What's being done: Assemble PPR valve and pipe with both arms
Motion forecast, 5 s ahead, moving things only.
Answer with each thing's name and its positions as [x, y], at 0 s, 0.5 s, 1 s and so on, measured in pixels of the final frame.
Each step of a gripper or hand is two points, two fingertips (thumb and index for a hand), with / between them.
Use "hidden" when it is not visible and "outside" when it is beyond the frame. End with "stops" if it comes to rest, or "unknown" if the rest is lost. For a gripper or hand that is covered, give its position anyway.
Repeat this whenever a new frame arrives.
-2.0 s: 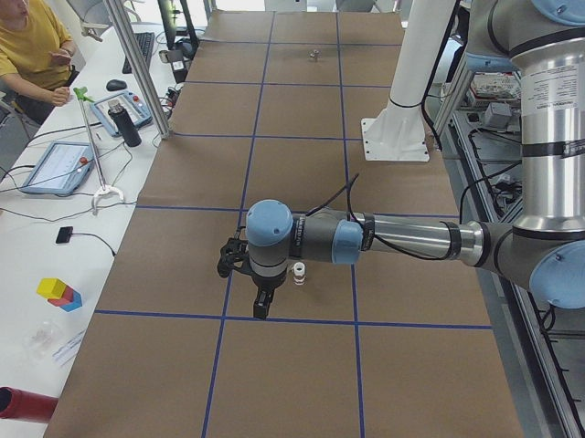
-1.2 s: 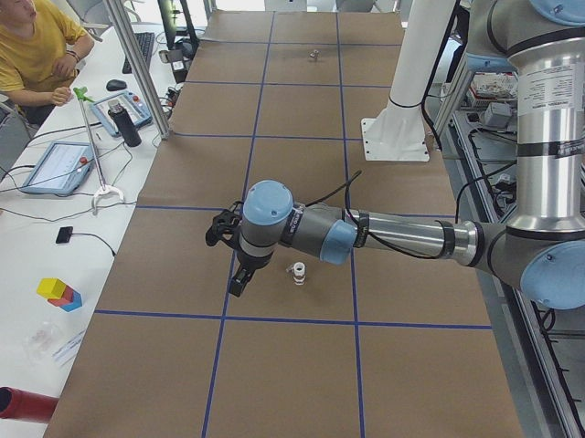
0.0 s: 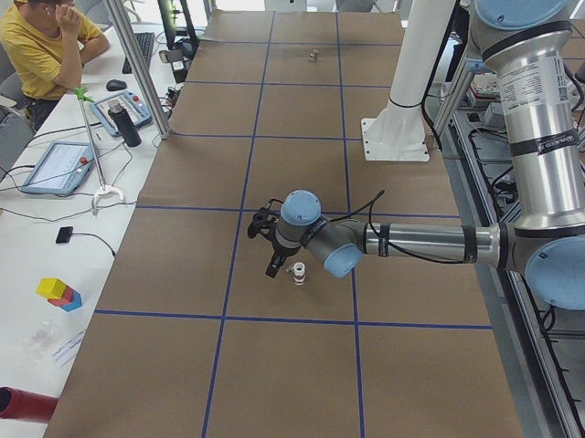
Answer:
white PPR valve: [299, 273] [299, 273] [299, 273] [299, 273] [299, 273] [299, 273] [291, 263] [279, 248] [279, 196] [279, 147] [280, 134]
hand on the left: [60, 8]/[68, 5] [55, 10]/[64, 4] stops
robot's left gripper: [272, 273]/[286, 249] [283, 277]/[296, 253] [287, 284]/[300, 261] [290, 282]/[302, 260] [292, 283]/[303, 263] [294, 281]/[302, 268] [287, 269]/[293, 258] [262, 230]/[268, 220] [265, 182]/[269, 174] [278, 147]/[280, 139] [279, 135]/[281, 128]

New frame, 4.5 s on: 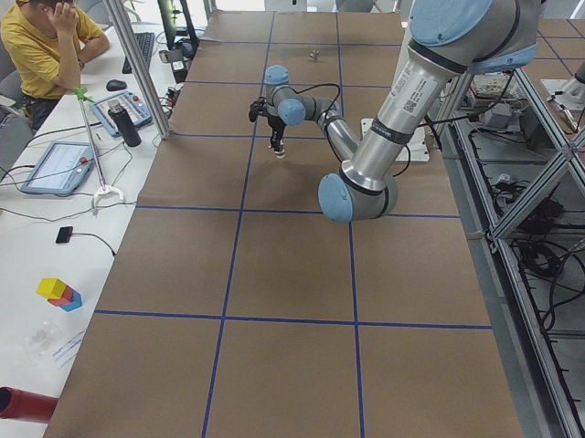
white PPR valve: [279, 148] [280, 135] [282, 130] stops
hand on the left: [48, 11]/[59, 4] [51, 12]/[61, 4] [52, 13]/[61, 4] [51, 12]/[62, 4] [51, 12]/[63, 4] [52, 12]/[66, 3] [46, 10]/[55, 2] [39, 9]/[44, 2] [37, 9]/[40, 2] [41, 10]/[47, 3] [42, 11]/[50, 3]
robot's left gripper: [278, 149]/[280, 141] [279, 135]/[281, 128] [281, 132]/[283, 126] [282, 132]/[284, 126] [283, 133]/[287, 121] [278, 125]/[283, 112] [269, 127]/[279, 113] [231, 160]/[250, 147] [219, 239]/[243, 218] [234, 277]/[256, 253] [234, 278]/[256, 254]
robot's right gripper: [294, 11]/[290, 4] [294, 11]/[290, 4] [294, 11]/[290, 4] [294, 11]/[290, 4] [294, 11]/[290, 4] [293, 11]/[290, 4] [293, 10]/[291, 4] [300, 15]/[298, 10] [309, 27]/[308, 21] [312, 41]/[311, 34] [312, 56]/[310, 49]

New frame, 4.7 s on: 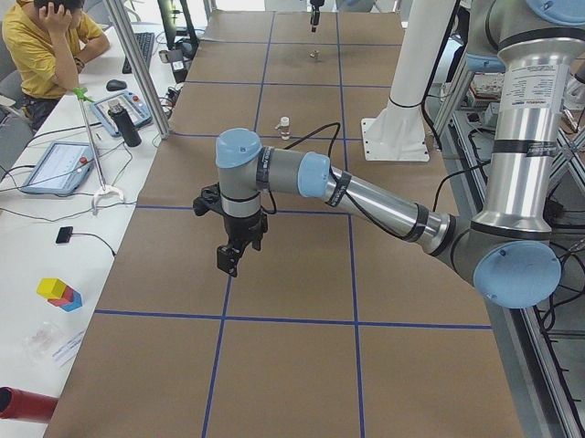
small metal pipe fitting: [314, 55] [314, 55] [314, 55] [314, 55] [314, 56] [307, 60] [297, 65] [287, 71] [284, 84] [282, 97] [280, 107]
hand on the left: [42, 11]/[50, 3] [42, 11]/[50, 2] [42, 10]/[50, 2] [46, 11]/[54, 2] [57, 13]/[68, 4] [54, 14]/[61, 4] [47, 15]/[51, 4] [39, 13]/[41, 5] [47, 14]/[48, 4] [55, 16]/[55, 3] [60, 17]/[60, 4]
robot's left gripper: [235, 279]/[257, 255] [234, 278]/[256, 254] [234, 277]/[256, 253] [234, 277]/[256, 253] [234, 277]/[256, 253] [239, 284]/[261, 259] [271, 304]/[285, 274] [283, 316]/[295, 284] stops
robot's right gripper: [312, 49]/[310, 42] [313, 59]/[311, 51] [314, 61]/[313, 54] [315, 63]/[314, 58] [315, 62]/[314, 60] [311, 65]/[310, 63] [298, 69]/[297, 67] [285, 72]/[285, 70] [278, 88]/[279, 85] [275, 103]/[277, 100] [278, 110]/[280, 106]

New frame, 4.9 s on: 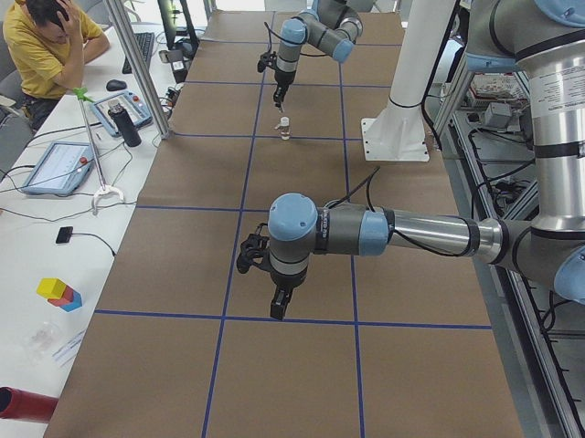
hand on the left: [60, 16]/[60, 3] [58, 18]/[60, 6] [56, 20]/[59, 8] [54, 22]/[58, 11] [48, 19]/[51, 9] [43, 17]/[45, 8] [44, 15]/[46, 5] [42, 14]/[45, 3] [34, 15]/[36, 6] [36, 15]/[38, 7] [39, 16]/[42, 8]
robot's right gripper: [277, 109]/[279, 105] [280, 112]/[282, 108] [282, 115]/[284, 111] [281, 115]/[283, 111] [279, 116]/[282, 112] [280, 116]/[282, 112] [281, 117]/[283, 113] [282, 118]/[284, 114] [281, 119]/[283, 116] stops

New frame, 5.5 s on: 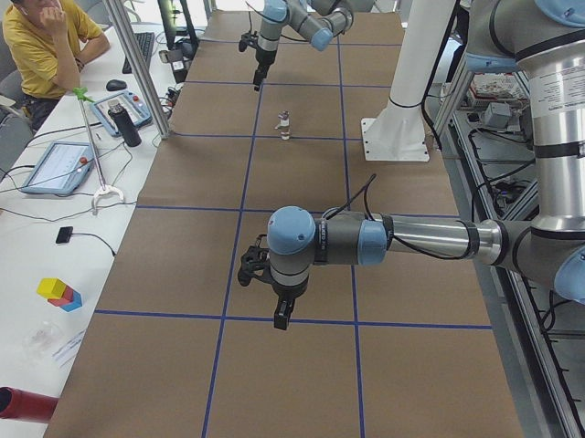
hand on the left: [43, 17]/[46, 9] [45, 18]/[48, 9] [46, 19]/[50, 10] [49, 19]/[53, 10] [55, 18]/[58, 10] [57, 20]/[62, 12] [55, 16]/[57, 8] [53, 17]/[56, 9] [52, 18]/[56, 11] [52, 18]/[56, 10] [56, 17]/[60, 10]
robot's left gripper: [284, 323]/[294, 290] [284, 327]/[291, 293] [278, 325]/[286, 292] [288, 333]/[293, 299] [296, 342]/[300, 308] [283, 331]/[289, 297] [276, 323]/[284, 290] [275, 320]/[282, 288] stops
robot's right gripper: [257, 93]/[263, 81] [246, 47]/[248, 36] [257, 14]/[255, 5] [281, 6]/outside [297, 7]/outside [297, 7]/outside [290, 6]/outside [287, 13]/[287, 5] stops

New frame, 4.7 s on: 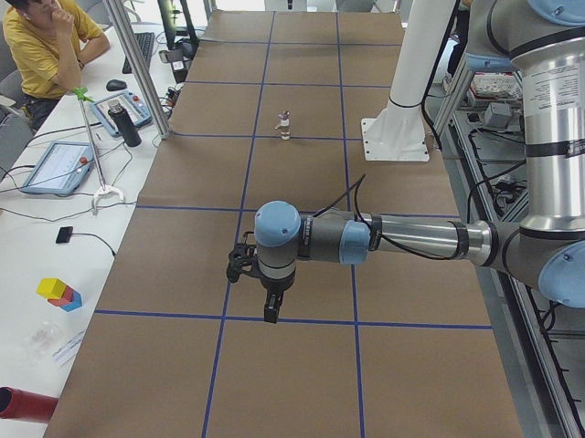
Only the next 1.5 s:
hand on the left: [52, 17]/[56, 10] [59, 17]/[64, 10] [65, 17]/[73, 9] [69, 17]/[79, 9]

